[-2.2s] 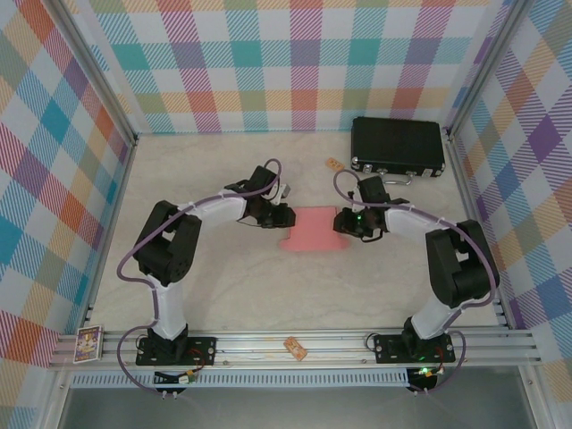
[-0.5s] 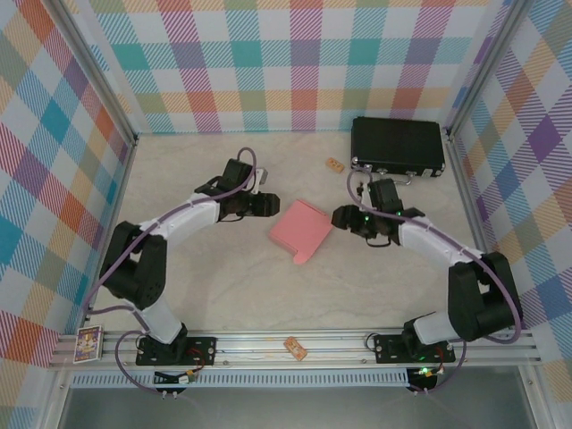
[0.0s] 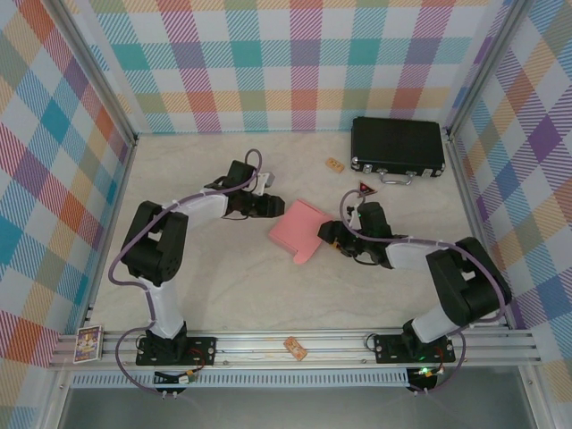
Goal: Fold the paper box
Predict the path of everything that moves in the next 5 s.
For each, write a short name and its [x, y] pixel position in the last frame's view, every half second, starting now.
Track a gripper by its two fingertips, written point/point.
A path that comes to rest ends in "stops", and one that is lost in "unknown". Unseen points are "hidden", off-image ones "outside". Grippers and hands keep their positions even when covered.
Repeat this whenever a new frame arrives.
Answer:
pink paper box: [301, 230] [302, 230] [298, 227] [294, 223] [290, 218] [286, 214] stops
robot's left gripper: [273, 211]/[284, 210] [278, 217]/[286, 216] [281, 215]/[284, 214] [277, 212]/[280, 212] [274, 221]/[277, 220] [267, 211]/[272, 209] [269, 208]/[275, 206] [277, 202]/[282, 200] [279, 199]/[285, 197] [257, 181]/[271, 179] [259, 187]/[287, 191]
robot's right gripper: [318, 234]/[328, 241] [309, 232]/[318, 240] [304, 229]/[311, 235] [297, 211]/[305, 217] [286, 199]/[294, 204] [288, 198]/[298, 203] [287, 206]/[298, 211] [288, 206]/[296, 211] [286, 209]/[295, 216] [300, 206]/[313, 213] [342, 212]/[356, 219]

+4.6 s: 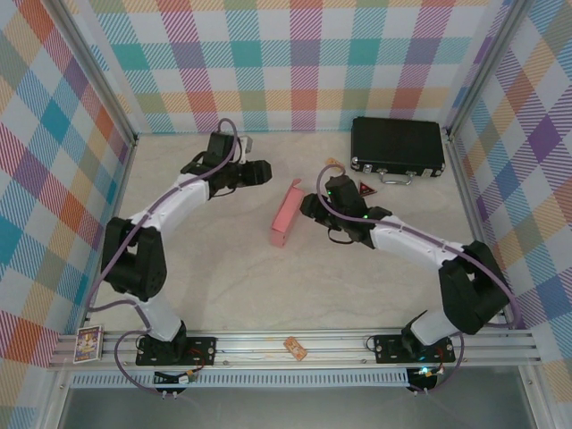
pink paper box: [287, 214] [287, 214] [286, 215] [286, 217] [286, 219] [292, 227] [295, 229] stops
robot's left gripper: [252, 176]/[269, 173] [262, 189]/[290, 194] [269, 198]/[296, 210] [272, 200]/[293, 212] [278, 205]/[292, 215] [290, 218]/[296, 232] [292, 222]/[293, 237] [295, 216]/[295, 232] [297, 207]/[297, 230] [296, 184]/[302, 213] [246, 158]/[275, 175]
robot's right gripper: [306, 205]/[319, 211] [346, 214]/[361, 221] [351, 218]/[365, 226] [352, 218]/[366, 225] [352, 219]/[366, 226] [354, 221]/[368, 228] [354, 221]/[368, 229] [354, 222]/[368, 230] [354, 223]/[368, 231] [351, 222]/[366, 229] [343, 212]/[358, 217]

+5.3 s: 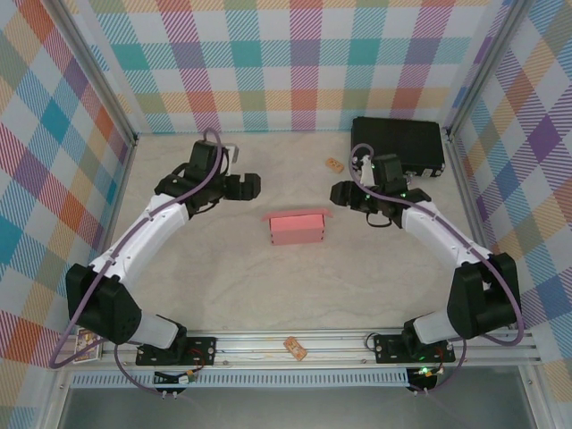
robot's left gripper: [223, 182]/[254, 184] [237, 210]/[263, 205] [252, 215]/[273, 207] [261, 215]/[280, 203] [270, 218]/[287, 205] [258, 220]/[279, 209] [251, 217]/[275, 213] [262, 212]/[282, 211] [263, 214]/[283, 214] [262, 217]/[282, 216] [265, 220]/[281, 219]
robot's right gripper: [332, 195]/[346, 199] [325, 199]/[339, 200] [323, 203]/[337, 204] [322, 205]/[336, 209] [321, 206]/[335, 210] [323, 209]/[338, 211] [324, 206]/[340, 207] [323, 209]/[339, 210] [322, 210]/[337, 211] [321, 212]/[335, 213] [320, 214]/[333, 215]

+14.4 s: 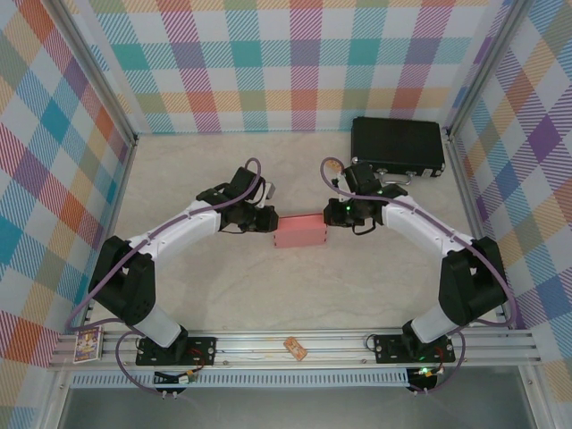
robot's left gripper: [272, 225]/[275, 225] [270, 225]/[277, 225] [267, 220]/[278, 221] [262, 213]/[282, 212] [264, 213]/[284, 212] [267, 219]/[285, 217] [270, 220]/[286, 218] [271, 220]/[285, 218] [273, 218]/[284, 217] [273, 222]/[281, 221] [273, 224]/[280, 223]
robot's right gripper: [325, 219]/[328, 220] [327, 218]/[332, 218] [327, 216]/[333, 216] [324, 205]/[335, 206] [321, 208]/[333, 210] [320, 211]/[332, 212] stops

